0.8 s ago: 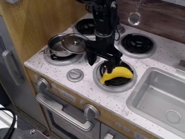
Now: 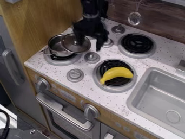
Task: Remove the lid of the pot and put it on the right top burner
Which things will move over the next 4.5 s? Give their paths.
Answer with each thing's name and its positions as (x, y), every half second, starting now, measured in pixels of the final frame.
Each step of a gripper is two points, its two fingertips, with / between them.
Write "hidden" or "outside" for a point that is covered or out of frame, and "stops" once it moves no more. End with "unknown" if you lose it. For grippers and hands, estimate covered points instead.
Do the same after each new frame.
round metal pot lid: (76, 43) (76, 43) (76, 43) (76, 43) (76, 43) (82, 45) (100, 46) (119, 46) (132, 46) (136, 44)
black robot gripper: (80, 45)/(98, 51) (74, 36)/(90, 42) (70, 39)/(86, 45) (69, 43)/(83, 48) (72, 44)/(79, 46) (78, 46)/(84, 48) (97, 47)/(102, 49) (115, 47)/(121, 49) (129, 47)/(134, 49) (134, 45)/(139, 46)

